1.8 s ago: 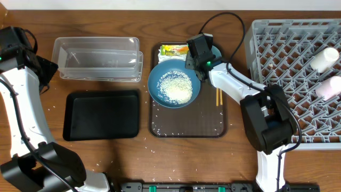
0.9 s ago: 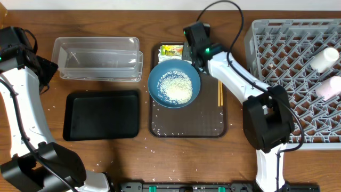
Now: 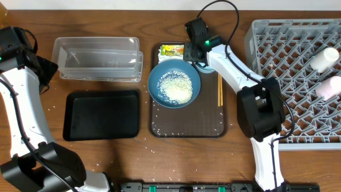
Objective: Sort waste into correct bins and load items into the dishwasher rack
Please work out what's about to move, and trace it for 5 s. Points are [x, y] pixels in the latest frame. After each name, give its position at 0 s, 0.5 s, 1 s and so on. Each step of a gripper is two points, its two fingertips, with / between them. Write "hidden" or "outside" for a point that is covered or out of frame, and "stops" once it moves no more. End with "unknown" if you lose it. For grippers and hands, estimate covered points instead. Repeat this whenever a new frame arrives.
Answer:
small light blue bowl: [206, 59] [206, 59] [204, 50] [263, 30] [319, 38] hidden hidden hidden hidden hidden hidden
right gripper: [191, 58]/[199, 57] [192, 58]/[196, 58] [192, 48]/[196, 48] [256, 26]/[259, 27] [319, 28]/[322, 30] outside outside outside outside outside outside

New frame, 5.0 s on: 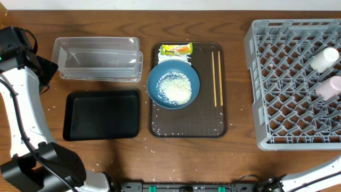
wooden chopstick: [214, 79] [214, 79] [214, 79] [214, 79] [214, 79] [214, 79] [214, 79] [213, 79] [213, 79] [222, 72] [243, 54]
right gripper: outside outside outside [258, 45]/[264, 55] [220, 58]/[230, 63] [204, 75]/[215, 74] [205, 74]/[216, 73] [208, 74]/[215, 73] [210, 74]/[214, 73] [220, 68]/[223, 67] [242, 53]/[245, 53]

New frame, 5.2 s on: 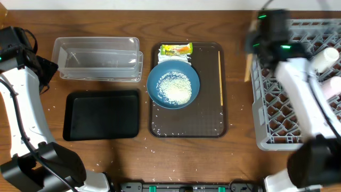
wooden chopstick: [250, 48] [266, 51] [264, 62] hidden hidden hidden hidden hidden hidden hidden hidden
right gripper: [249, 48]/[253, 48] [263, 47]/[268, 47] [260, 52]/[267, 52] [252, 53]/[263, 54] [223, 60]/[235, 61] [215, 70]/[225, 71] [215, 71]/[225, 71] [214, 73]/[224, 73] stops

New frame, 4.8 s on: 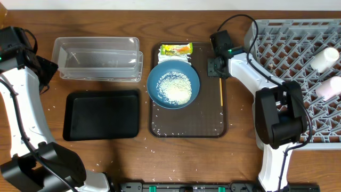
wooden chopstick: [220, 78] [219, 79] [218, 79] [230, 72] [260, 51] [272, 55] [269, 61] [268, 63] [271, 63] stops
right gripper: [216, 71]/[223, 71] [216, 72]/[221, 72] [216, 73]/[220, 73] [228, 66]/[232, 67] [258, 50]/[262, 50] [271, 51]/[274, 51] [266, 54]/[276, 56] [264, 57]/[274, 60] [269, 63]/[272, 65] [270, 69]/[273, 71] [269, 71]/[272, 73]

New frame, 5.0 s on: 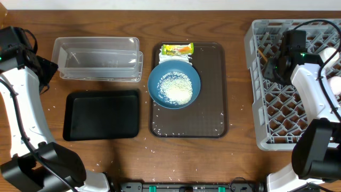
left gripper: [52, 71]/[43, 87] [52, 71]/[43, 87] [52, 71]/[43, 87] [52, 71]/[43, 87] [52, 71]/[43, 87] [53, 71]/[43, 87] [65, 67]/[54, 85] [113, 59]/[101, 76] [174, 64]/[168, 77] [195, 72]/[191, 85] [203, 76]/[196, 85]
right gripper: [269, 71]/[272, 73] [267, 73]/[270, 75] [275, 66]/[278, 68] [302, 71]/[305, 73] [309, 72]/[311, 74] stops

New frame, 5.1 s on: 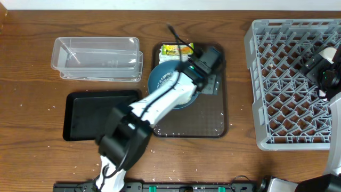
blue plate with rice: [174, 84] [174, 84] [174, 84] [174, 84] [174, 84] [174, 84] [173, 83] [173, 83] [172, 83] [168, 83] [164, 84]
left gripper: [205, 76]/[197, 85] [202, 80]/[192, 82] [202, 80]/[193, 81] [201, 80]/[194, 81] [200, 80]/[195, 81] [200, 80]/[195, 81] [200, 80]/[196, 80] [199, 80]/[196, 80] [198, 79]/[194, 79] [195, 79]/[191, 79] [191, 78]/[188, 78]

